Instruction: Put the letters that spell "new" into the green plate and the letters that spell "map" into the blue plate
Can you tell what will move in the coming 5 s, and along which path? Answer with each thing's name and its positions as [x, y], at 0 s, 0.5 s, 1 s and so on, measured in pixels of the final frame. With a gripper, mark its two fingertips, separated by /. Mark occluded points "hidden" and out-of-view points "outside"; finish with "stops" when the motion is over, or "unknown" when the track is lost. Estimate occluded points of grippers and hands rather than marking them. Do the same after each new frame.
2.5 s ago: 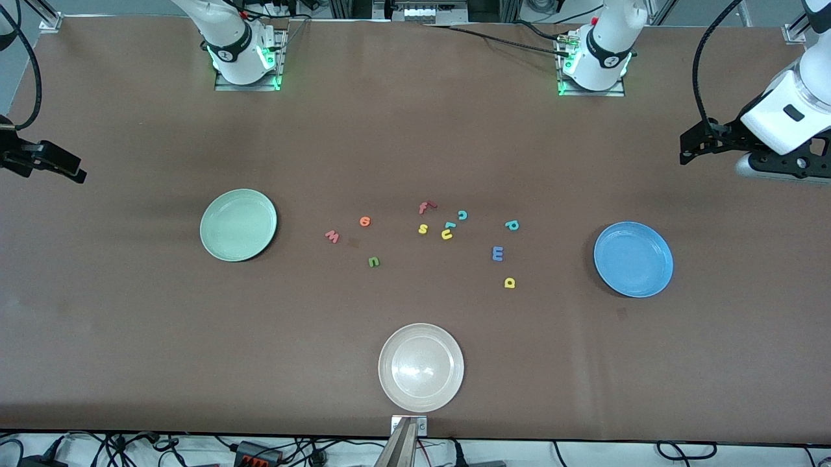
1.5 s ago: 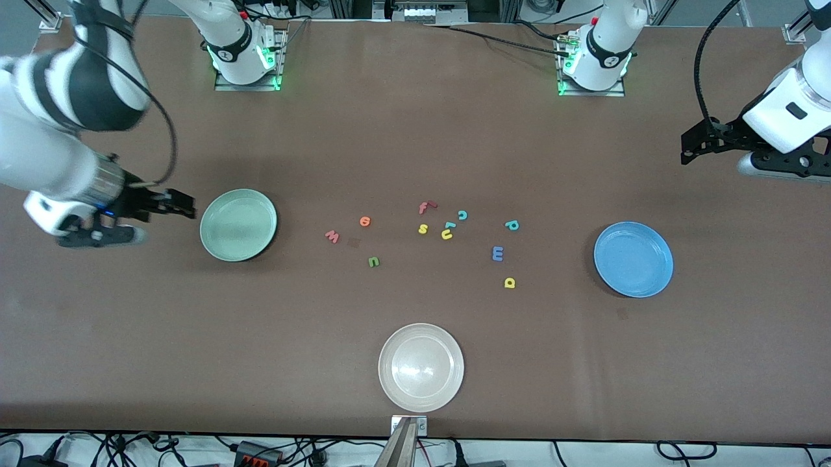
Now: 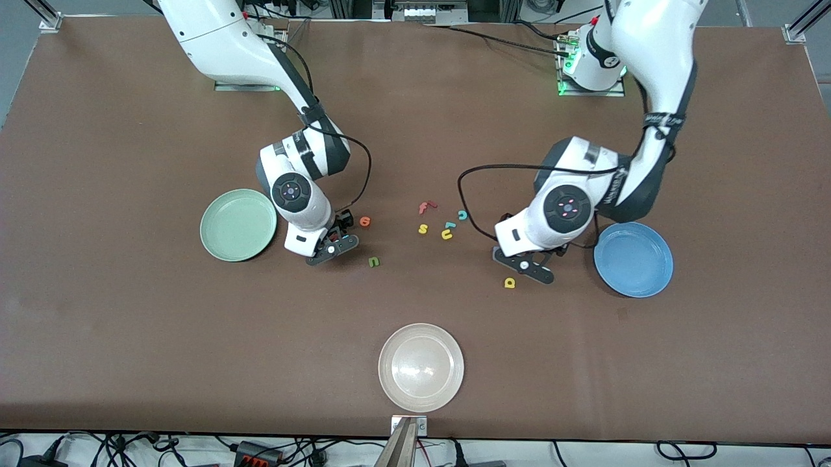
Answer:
robot's left gripper: [509, 232]/[543, 248] [486, 242]/[519, 252] [481, 246]/[508, 253] [491, 251]/[500, 253] [556, 257]/[566, 261] [612, 258]/[623, 262] [569, 240]/[602, 253] [515, 213]/[546, 230] [506, 208]/[527, 234] [507, 210]/[520, 233] [511, 219]/[520, 236]
robot's right gripper: [321, 241]/[342, 231] [327, 240]/[336, 236] [278, 240]/[287, 238] [228, 227]/[238, 226] [233, 231]/[251, 229] [277, 231]/[312, 230] [326, 220]/[355, 223] [353, 221]/[376, 225] [352, 221]/[375, 226] [357, 220]/[374, 224] [346, 228]/[355, 231]

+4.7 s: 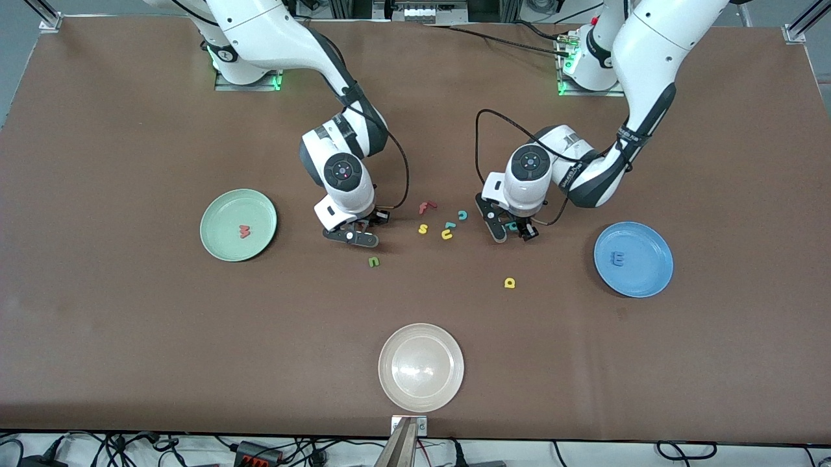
robot's left gripper: [511, 216]/[521, 235] [511, 223]/[517, 234] [519, 232]/[524, 241] [593, 244]/[601, 252] [634, 240]/[644, 247] [614, 238]/[641, 257] [579, 247]/[616, 263] [558, 244]/[597, 252] [554, 244]/[593, 251] [543, 248]/[580, 251] [505, 263]/[540, 265]
robot's right gripper: [360, 222]/[370, 223] [314, 232]/[324, 235] [244, 215]/[254, 218] [240, 212]/[258, 216] [250, 237]/[287, 240] [318, 256]/[352, 252] [351, 262]/[379, 256] [360, 266]/[382, 261] [367, 266]/[379, 263] [363, 269]/[373, 266] [298, 262]/[308, 261]

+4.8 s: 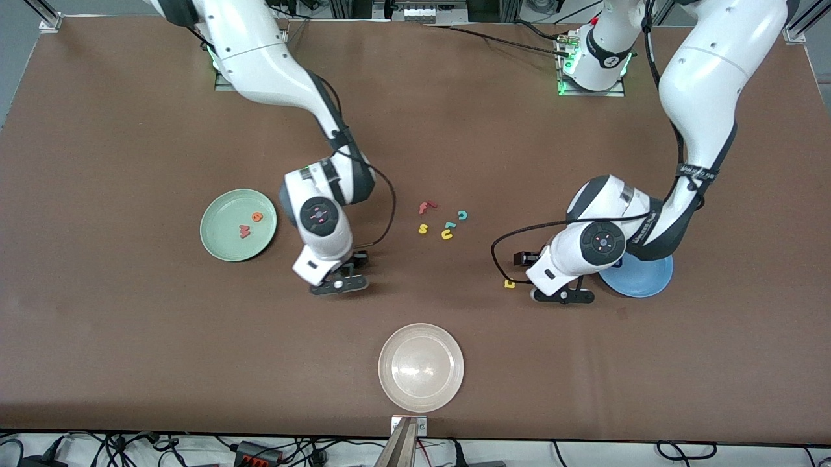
yellow letter a: [509, 283] hidden hidden hidden hidden hidden hidden hidden hidden [634, 259] [634, 259]
robot's left gripper: [523, 262]/[558, 263] [494, 267]/[530, 272] [498, 280]/[529, 285] [500, 282]/[519, 285] [506, 285]/[516, 286] [586, 279]/[597, 281] [628, 255]/[640, 257] [619, 260]/[657, 269] [636, 240]/[684, 251] [668, 208]/[721, 213] [698, 184]/[750, 183]
robot's right gripper: [337, 272]/[347, 270] [262, 250]/[272, 250] [238, 223]/[248, 223] [229, 218]/[239, 219] [218, 222]/[228, 223] [198, 221]/[230, 226] [159, 224]/[197, 231] [124, 235]/[165, 241] [41, 205]/[85, 214] outside/[46, 194] [7, 187]/[61, 193]

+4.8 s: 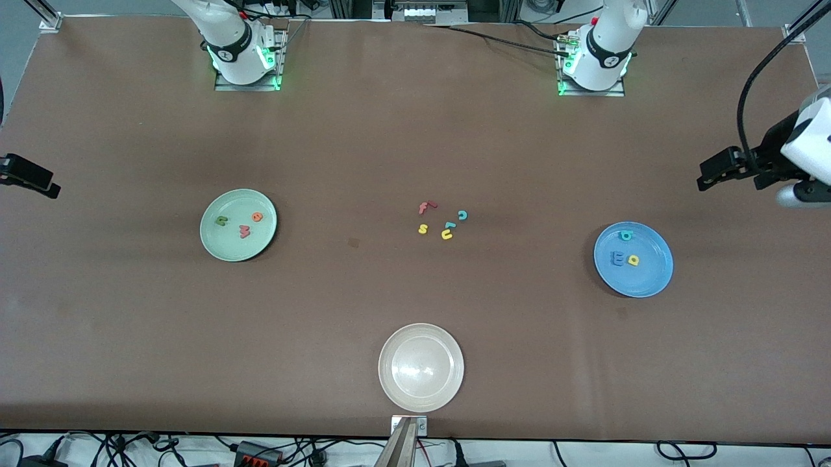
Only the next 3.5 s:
robot's right gripper: [1, 188]/[56, 194] [13, 177]/[66, 183] [21, 163]/[73, 168] stops

